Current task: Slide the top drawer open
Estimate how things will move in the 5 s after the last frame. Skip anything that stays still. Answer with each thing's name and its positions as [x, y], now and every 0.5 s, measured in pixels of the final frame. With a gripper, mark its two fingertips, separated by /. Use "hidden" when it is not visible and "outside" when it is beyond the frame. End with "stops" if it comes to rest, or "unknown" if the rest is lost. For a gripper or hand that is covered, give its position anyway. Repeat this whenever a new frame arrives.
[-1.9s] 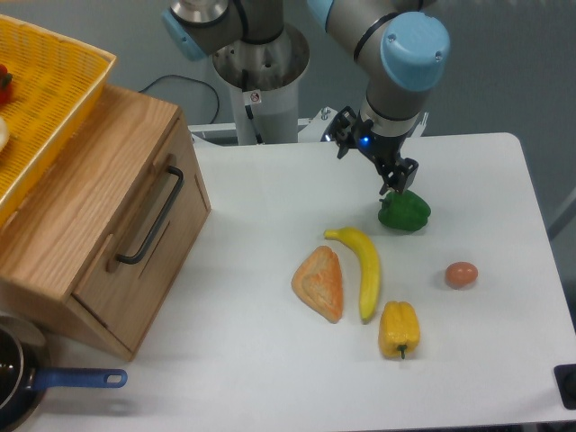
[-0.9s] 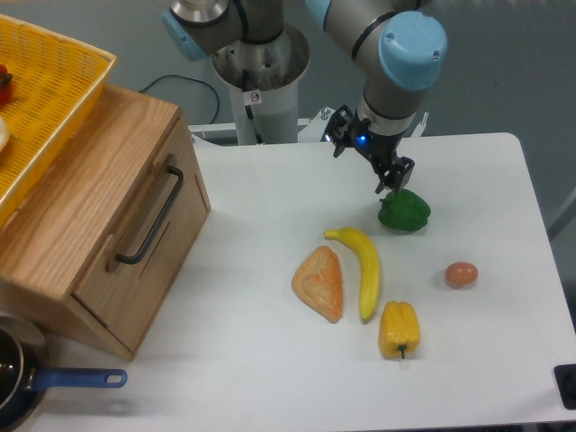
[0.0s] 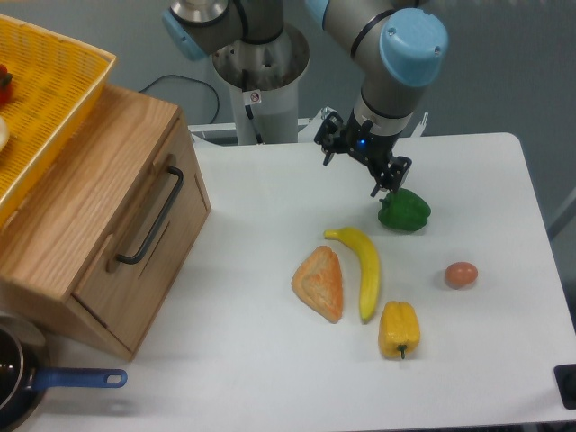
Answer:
gripper: [373, 191]/[329, 163] [374, 194]/[326, 172] [356, 199]/[305, 182] [344, 199]/[292, 187] [316, 198]/[262, 187] [282, 208]/[227, 194] [258, 218]/[202, 200] [236, 225]/[181, 205] [232, 223]/[177, 205] [226, 221]/[170, 204] [217, 222]/[162, 203]

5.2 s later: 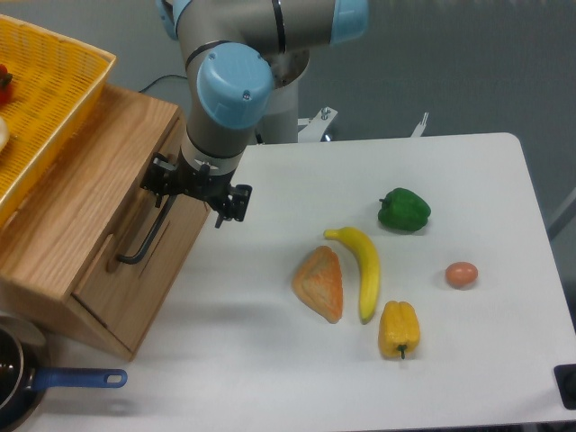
wooden drawer with black handle: [74, 200] [74, 200] [74, 200] [75, 200] [83, 203] [93, 207] [107, 212] [116, 215] [124, 219] [133, 221] [141, 224]
gripper: [216, 222]/[161, 203] [213, 223]/[159, 204] [214, 225]/[160, 206] [216, 227]/[162, 208] [222, 228]/[168, 210] [236, 229]/[181, 212] [253, 230]/[199, 213] [263, 230]/[209, 214] [271, 230]/[217, 213] [280, 230]/[226, 213] [291, 233]/[237, 217]

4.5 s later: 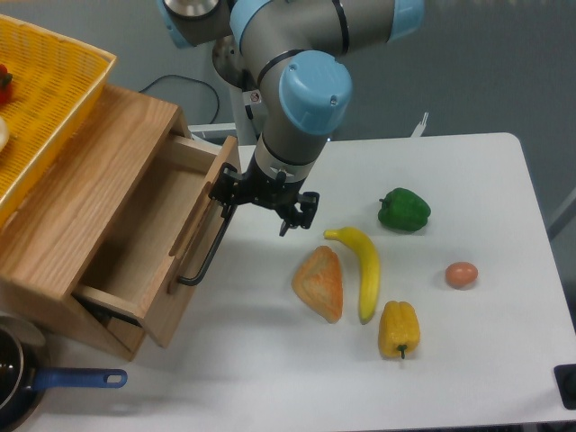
wooden drawer with black handle: [133, 221] [141, 224] [149, 227] [157, 230] [164, 233] [169, 234] [174, 236] [179, 238] stops
gripper: [280, 230]/[226, 213] [291, 233]/[237, 217] [297, 234]/[243, 217] [307, 233]/[253, 216] [316, 232]/[262, 216] [321, 232]/[267, 216] [326, 232]/[272, 216] [333, 231]/[279, 216] [332, 231]/[278, 216] [330, 228]/[275, 214] [331, 220]/[276, 205]

